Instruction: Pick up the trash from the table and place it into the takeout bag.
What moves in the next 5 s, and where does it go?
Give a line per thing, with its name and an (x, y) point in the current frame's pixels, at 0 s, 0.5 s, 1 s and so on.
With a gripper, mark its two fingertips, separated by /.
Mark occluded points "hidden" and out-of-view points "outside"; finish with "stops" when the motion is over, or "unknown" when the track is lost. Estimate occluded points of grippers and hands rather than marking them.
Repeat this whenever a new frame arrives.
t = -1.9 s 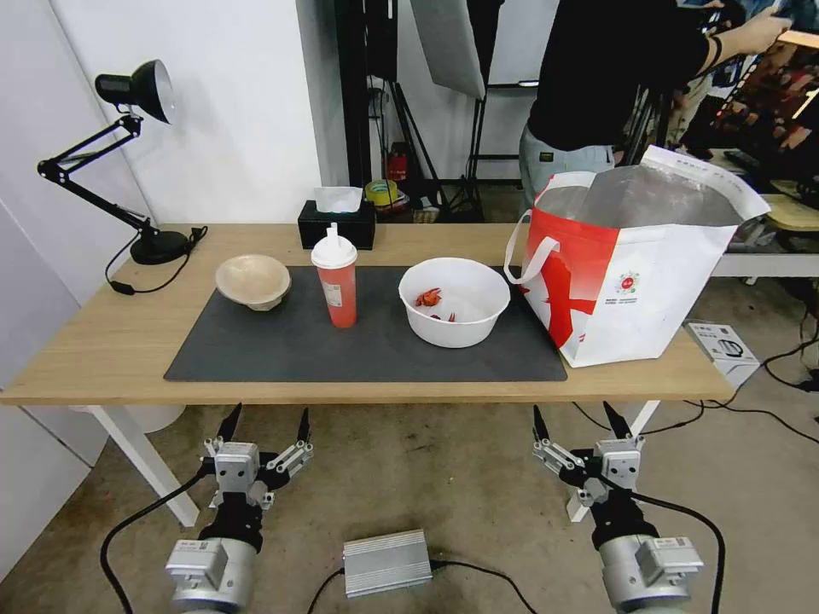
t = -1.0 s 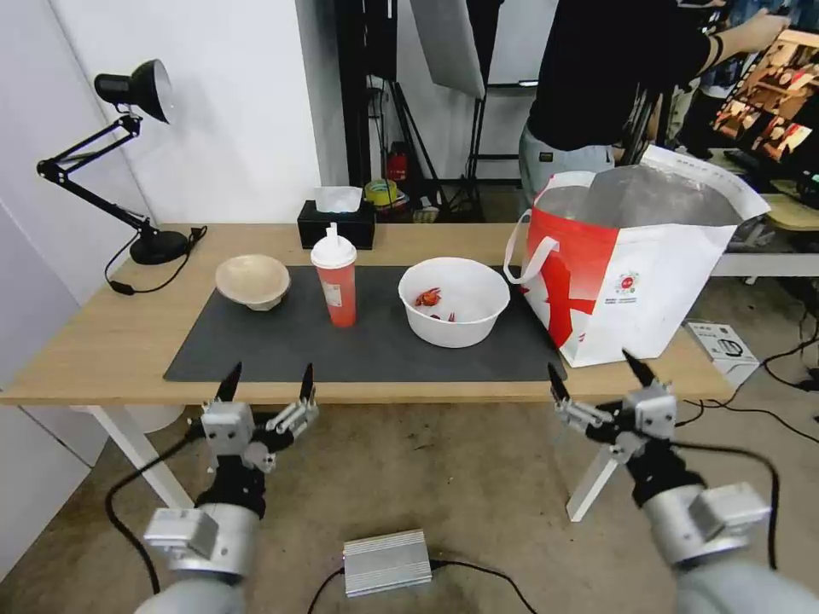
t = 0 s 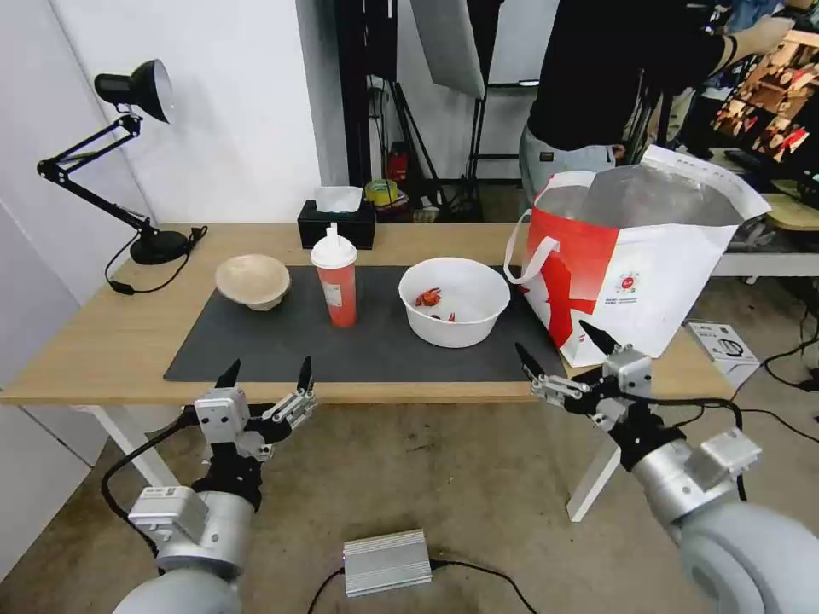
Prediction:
robot's left gripper: (237, 366)/(310, 361) (229, 372)/(302, 366) (227, 375)/(301, 369) (228, 376)/(301, 370) (230, 376)/(303, 370) (225, 379)/(298, 373) stops
robot's right gripper: (583, 325)/(519, 347) (567, 299)/(508, 330) (539, 299)/(490, 343) (516, 291)/(474, 338) (485, 280)/(450, 327) (457, 275)/(426, 320) (450, 278)/(424, 324) (453, 288)/(431, 330) (449, 294)/(432, 336) (450, 299)/(436, 341) (451, 303)/(438, 345)

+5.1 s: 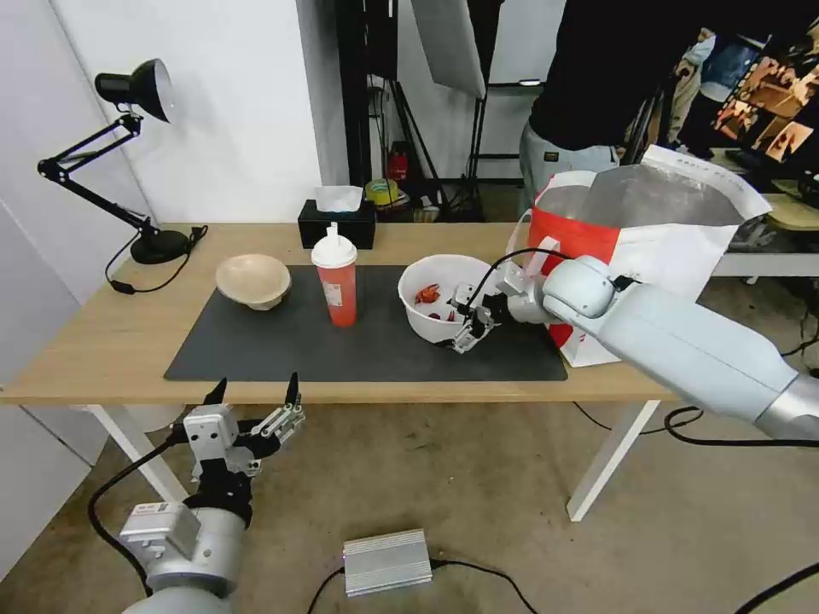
white plastic bowl with food scraps: (450, 299) (459, 293) (467, 287) (457, 279) (447, 271) (446, 261) (446, 249) (447, 238) (465, 179) (508, 118) (563, 107)
robot's right gripper: (451, 304)/(439, 346) (448, 312)/(440, 337) (442, 318)/(441, 322) (439, 313)/(439, 313) (419, 292)/(419, 293) (412, 306)/(412, 306) (418, 318)/(418, 318) (426, 269)/(426, 270) (447, 203)/(447, 203) (488, 128)/(488, 129) (535, 113)/(535, 113)

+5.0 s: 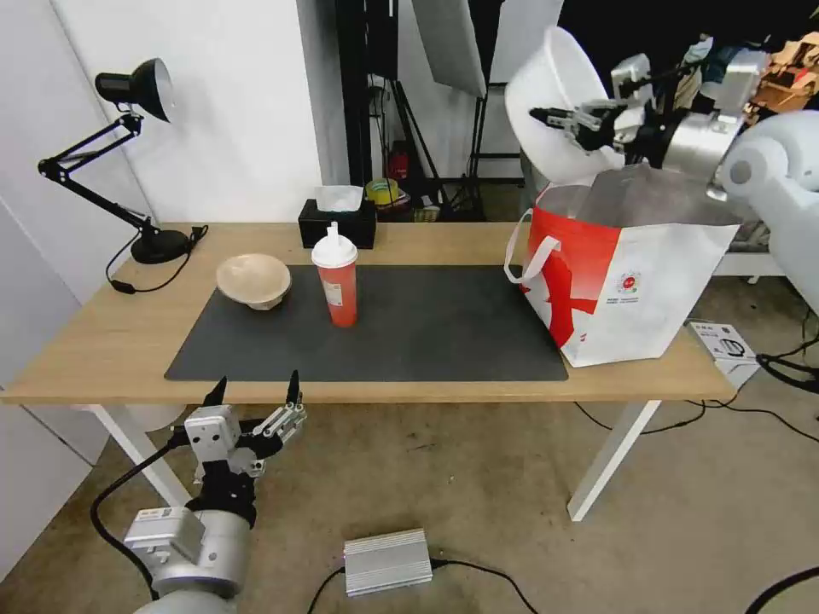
white plastic bowl with food scraps: (563, 107) (595, 145) (608, 173) (604, 192) (598, 210) (594, 220) (593, 225) (592, 228) (592, 230) (591, 232) hidden
robot's right gripper: (535, 113)/(535, 113) (570, 151)/(570, 151) (582, 174)/(582, 174) (573, 188)/(573, 188) (576, 186)/(567, 190) (609, 183)/(577, 198) (630, 178)/(589, 200) (628, 175)/(588, 202) (626, 174)/(586, 201) (644, 126)/(589, 146) (646, 138)/(576, 155)

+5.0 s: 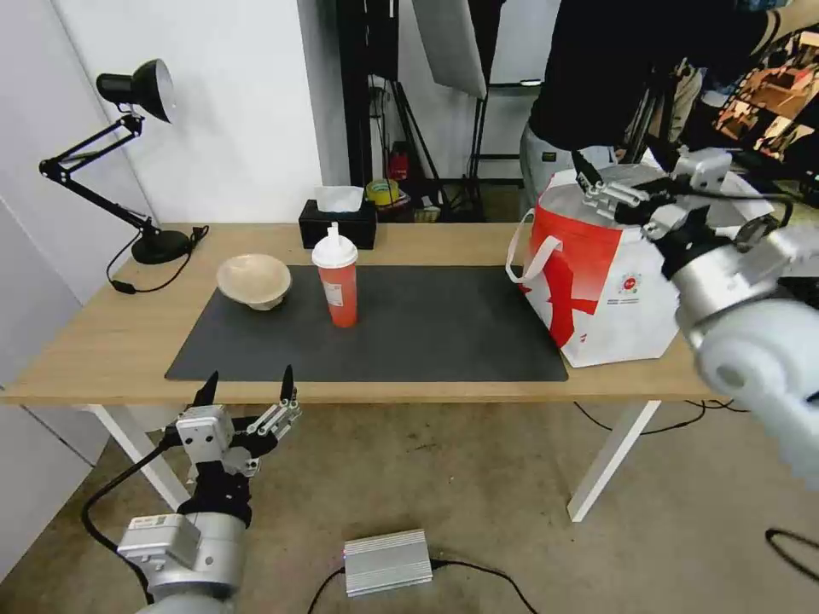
robot's left gripper: (214, 378)/(291, 369) (214, 377)/(290, 368) (216, 375)/(292, 364) (216, 375)/(292, 364) (215, 370)/(291, 360) (212, 373)/(288, 363) (205, 379)/(282, 368) (206, 382)/(283, 370) (204, 378)/(280, 366) (198, 377)/(274, 364) (199, 376)/(273, 362)
robot's right gripper: (646, 138)/(576, 155) (660, 242)/(584, 245) (647, 333)/(568, 331) (616, 382)/(540, 378) (602, 398)/(529, 396) (589, 406)/(516, 405) (575, 404)/(501, 407) (552, 378)/(480, 388) (498, 331)/(436, 362) (473, 294)/(417, 322) (466, 291)/(413, 313)

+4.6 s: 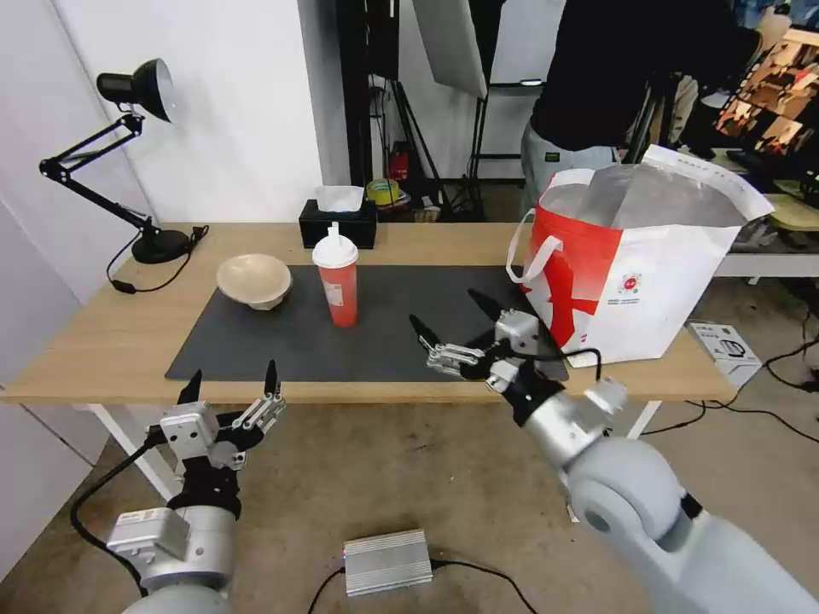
robot's left gripper: (198, 377)/(273, 364) (199, 376)/(274, 363) (206, 379)/(279, 366) (209, 382)/(282, 368) (207, 382)/(280, 368) (208, 379)/(281, 365) (211, 380)/(284, 367) (214, 379)/(286, 366) (215, 380)/(287, 367) (219, 382)/(290, 369) (222, 385)/(293, 371)
robot's right gripper: (468, 292)/(411, 318) (464, 295)/(412, 315) (448, 306)/(401, 326) (432, 294)/(386, 313) (411, 285)/(367, 302) (404, 286)/(361, 301) (389, 288)/(346, 301) (384, 286)/(342, 298) (365, 286)/(323, 299) (360, 282)/(319, 296) (354, 282)/(314, 295)

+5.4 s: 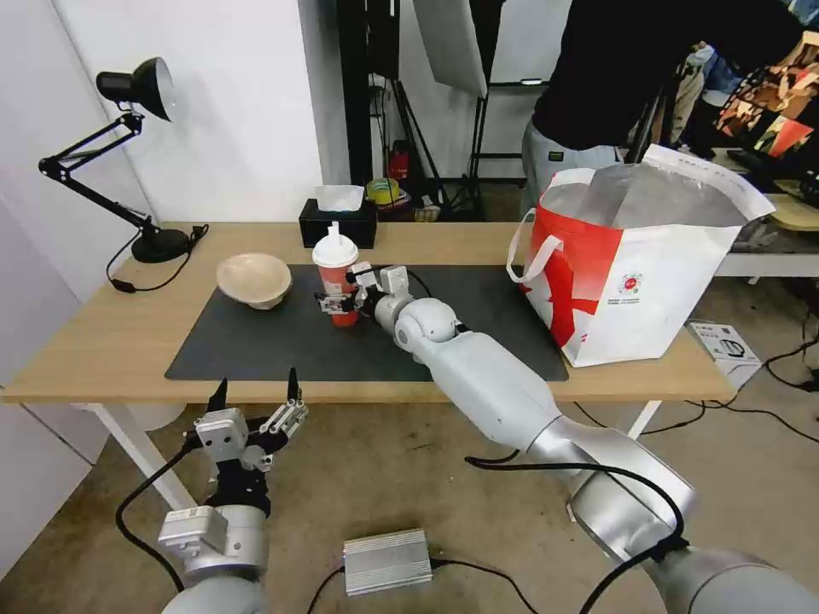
red cup with white lid: (337, 278) (342, 275) (347, 269) (360, 241) (384, 193) (418, 147) (483, 117) (562, 114) (624, 101) (655, 117) (651, 150)
robot's left gripper: (224, 385)/(294, 372) (228, 386)/(298, 373) (229, 387)/(299, 374) (228, 387)/(299, 374) (219, 384)/(291, 371) (220, 387)/(292, 374) (226, 386)/(297, 372) (231, 390)/(301, 377) (236, 394)/(306, 381) stops
robot's right gripper: (356, 282)/(316, 295) (351, 291)/(324, 300) (343, 288)/(335, 290) (351, 267)/(349, 268) (363, 223)/(361, 223) (403, 172)/(400, 172) (470, 155)/(467, 155) (540, 155)/(537, 156) (603, 137)/(599, 137) (637, 152)/(633, 153) (637, 184)/(634, 184)

